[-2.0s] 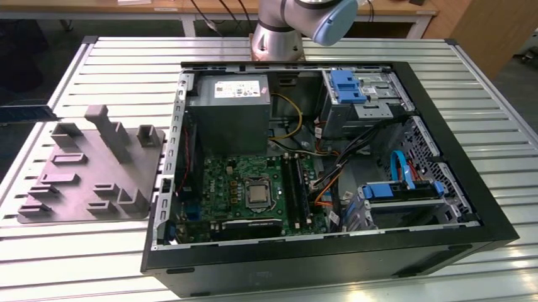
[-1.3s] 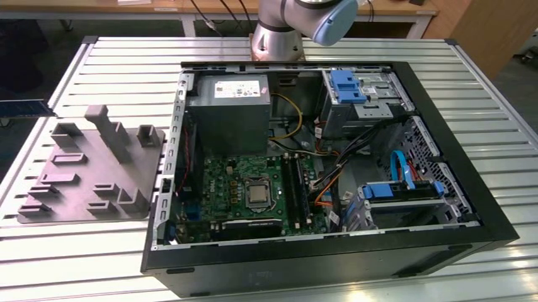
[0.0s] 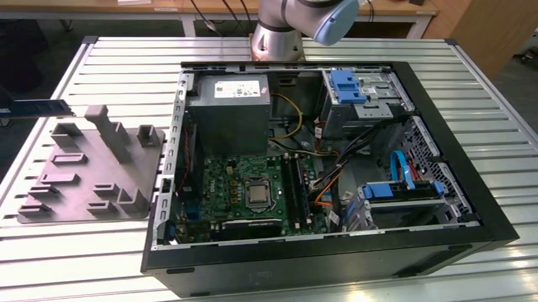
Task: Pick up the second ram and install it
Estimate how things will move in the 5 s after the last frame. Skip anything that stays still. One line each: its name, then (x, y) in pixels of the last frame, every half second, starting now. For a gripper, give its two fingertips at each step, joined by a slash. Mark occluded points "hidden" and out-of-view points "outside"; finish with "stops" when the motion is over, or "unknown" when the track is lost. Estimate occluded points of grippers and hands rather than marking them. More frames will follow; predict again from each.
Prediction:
blue RAM stick: (8, 109) (18, 109) (28, 108) (38, 108) (50, 108) (63, 108) (76, 107) (91, 107) (107, 107) (121, 106) (136, 106)
gripper: (8, 120)/(7, 120) (18, 119)/(17, 120) (28, 119)/(27, 119) (37, 118)/(37, 119) (49, 118)/(48, 118) (60, 117)/(60, 118) (73, 116)/(73, 117) (88, 116)/(88, 116) (103, 115)/(103, 116) (119, 114)/(119, 115) (134, 113)/(133, 114)

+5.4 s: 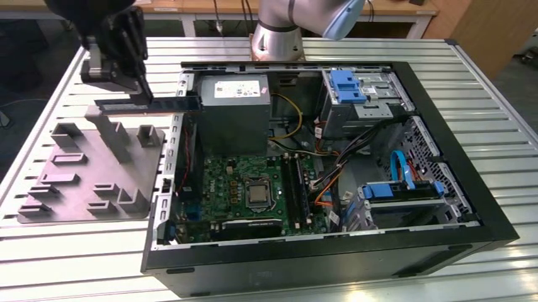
blue RAM stick: (148, 106) (163, 105) (177, 105) (192, 104) (207, 104) (220, 104) (234, 103) (245, 104) (255, 106) (260, 111) (266, 117)
gripper: (145, 112)/(145, 113) (159, 112)/(159, 113) (174, 111)/(174, 112) (188, 110)/(188, 111) (203, 109)/(203, 110) (217, 109)/(217, 110) (231, 108)/(231, 109) (244, 108)/(244, 108) (251, 110)/(251, 111) (257, 115)/(257, 116) (264, 120)/(264, 121)

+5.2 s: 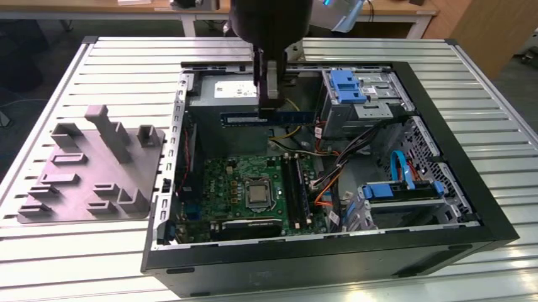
blue RAM stick: (268, 119) (271, 123) (273, 128) (275, 130) stops
gripper: (267, 123)/(267, 123) (272, 128)/(272, 129) (274, 132)/(274, 133) stops

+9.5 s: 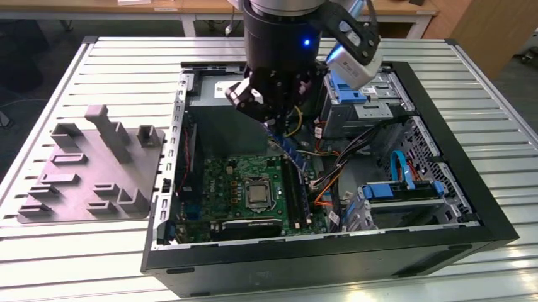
blue RAM stick: (280, 138) (280, 138) (279, 139) (279, 139) (278, 140) (278, 141) (277, 143) (277, 146) (280, 149) (282, 150) (283, 152)
gripper: (278, 137)/(277, 138) (278, 138)/(277, 138) (278, 138)/(277, 139) (278, 139)/(277, 139) (278, 139)/(277, 139) (278, 140)/(277, 140) (279, 138)/(278, 138) (279, 141)/(278, 141) (281, 145)/(280, 145) (283, 147)/(282, 147) (284, 148)/(283, 148)

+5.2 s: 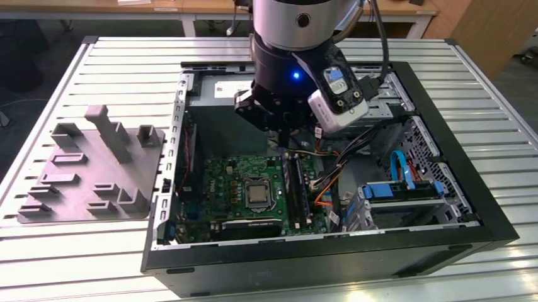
blue RAM stick: (284, 153) (285, 154) (287, 155) (288, 156) (289, 158) (289, 160) (290, 163) (290, 167) (291, 170) (292, 173) (293, 175)
gripper: (285, 149)/(284, 149) (287, 150)/(286, 150) (288, 151)/(287, 151) (288, 152)/(287, 152) (290, 153)/(289, 153) (290, 156)/(289, 156) (291, 159)/(290, 159) (292, 162)/(291, 162) (293, 165)/(292, 165) (295, 168)/(294, 168) (295, 171)/(294, 171)

